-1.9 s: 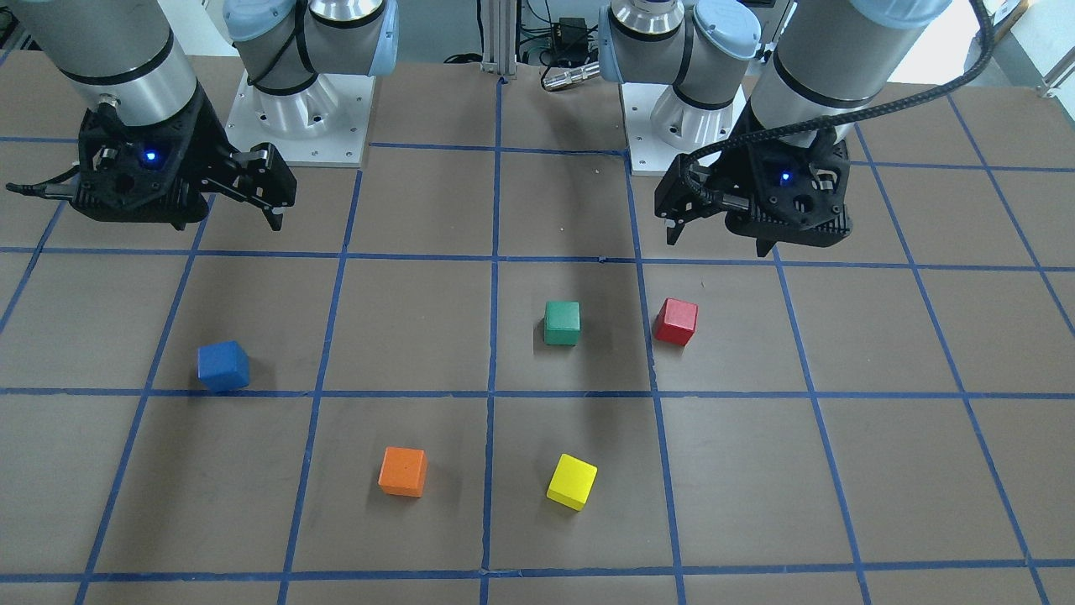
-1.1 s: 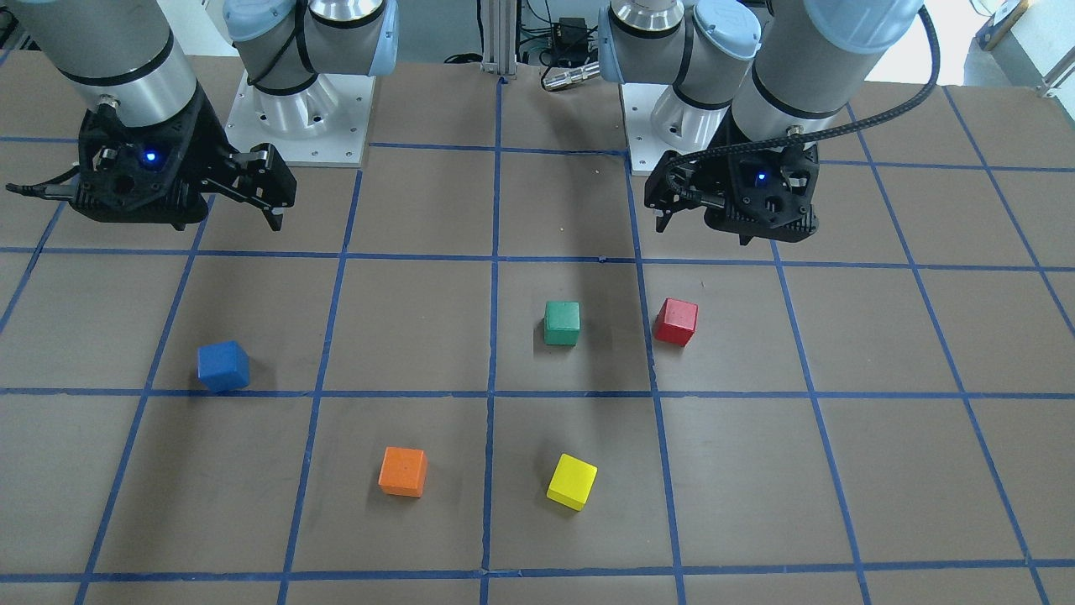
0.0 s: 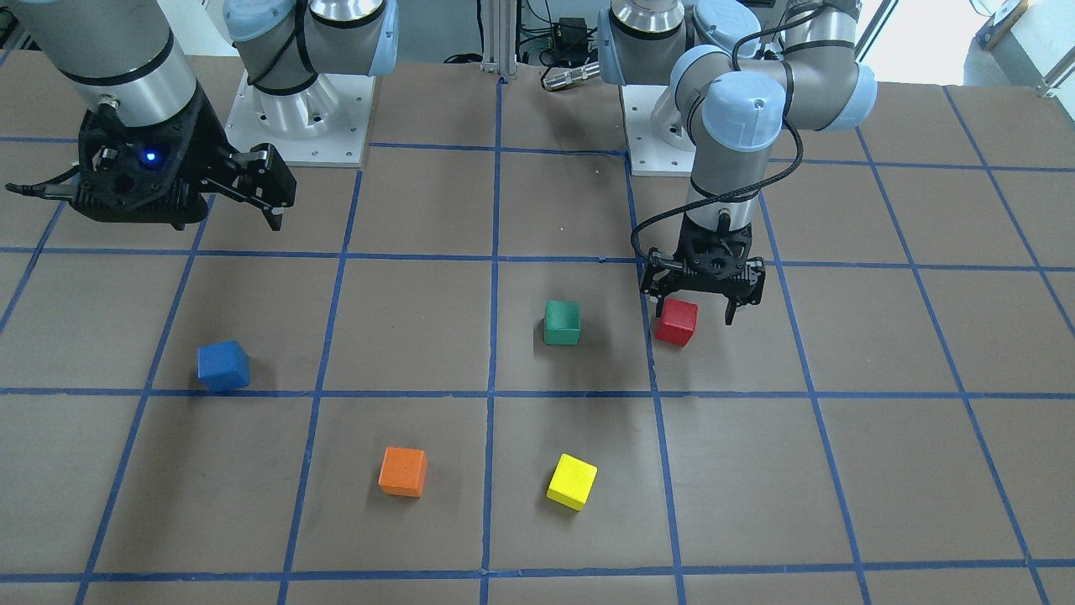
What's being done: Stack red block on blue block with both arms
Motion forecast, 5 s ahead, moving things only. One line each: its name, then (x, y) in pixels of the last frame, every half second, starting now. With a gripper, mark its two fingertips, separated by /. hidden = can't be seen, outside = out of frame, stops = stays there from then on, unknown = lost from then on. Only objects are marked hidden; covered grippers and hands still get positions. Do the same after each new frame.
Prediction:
red block: (675, 321) (675, 321) (675, 322) (658, 332) (598, 356) (533, 374) (487, 387) stops
robot's left gripper: (723, 322)/(661, 314) (707, 322)/(650, 313) (696, 327)/(654, 318) (687, 338)/(653, 332) (609, 357)/(572, 357) (534, 369)/(497, 372) (509, 387)/(473, 391) (531, 387)/(469, 386) (622, 361)/(549, 356) (746, 287)/(663, 290) (774, 251)/(695, 259)
robot's right gripper: (275, 224)/(187, 223) (275, 224)/(187, 223) (275, 224)/(188, 223) (276, 224)/(188, 223) (276, 224)/(188, 223) (276, 224)/(188, 224) (276, 224)/(188, 224) (276, 225)/(188, 224) (277, 225)/(189, 225) (272, 228)/(184, 226) (268, 245)/(179, 243)

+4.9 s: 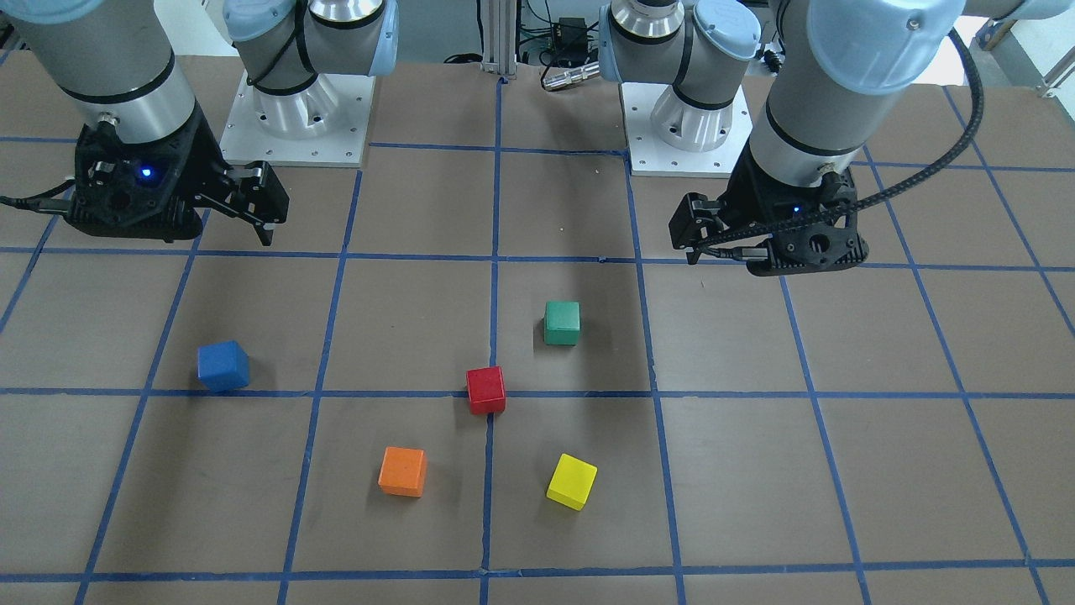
red block: (485, 390) (485, 390) (485, 390) (485, 390) (485, 390) (485, 390) (466, 385) (432, 378) (397, 370) (341, 363) (270, 358)
robot's left gripper: (773, 252)/(694, 259) (770, 256)/(692, 264) (766, 264)/(688, 266) (772, 255)/(692, 254) (768, 245)/(688, 241) stops
robot's right gripper: (266, 238)/(177, 236) (286, 290)/(200, 289) (368, 334)/(288, 342) (450, 354)/(378, 364) (498, 381)/(434, 395) (509, 377)/(449, 392) (521, 375)/(464, 391) (506, 382)/(472, 391) (460, 372)/(421, 379) (318, 333)/(274, 334) (241, 321)/(196, 325)

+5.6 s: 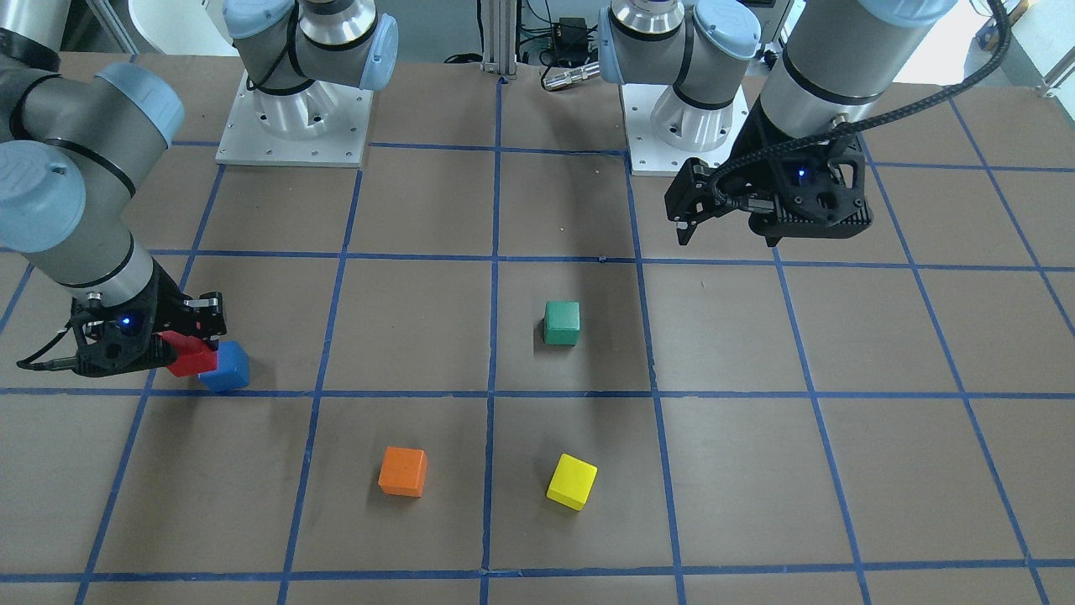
robot's right gripper: (215, 345)/(172, 352) (216, 344)/(175, 351) (228, 347)/(188, 355) (232, 345)/(193, 353) (234, 342)/(195, 350) (233, 343)/(194, 351) (231, 345)/(192, 353) (231, 345)/(191, 353) (230, 345)/(190, 353) (237, 341)/(176, 352) (209, 336)/(135, 347)

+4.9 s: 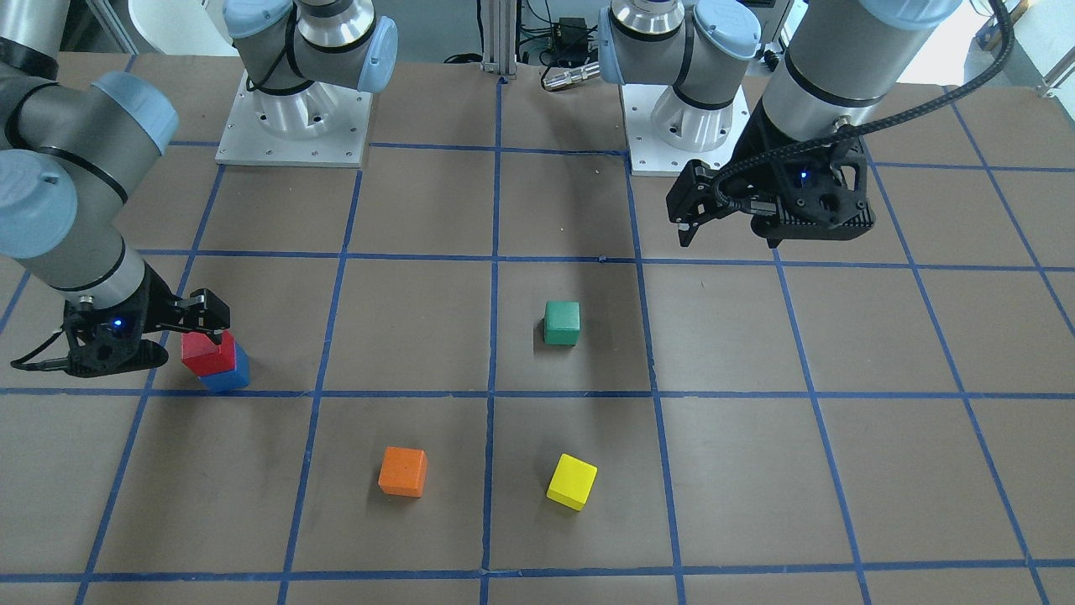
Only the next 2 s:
robot's right gripper: (219, 339)/(147, 351) (187, 296)/(103, 301) (262, 259)/(173, 266) (284, 249)/(198, 249) (299, 241)/(214, 241)

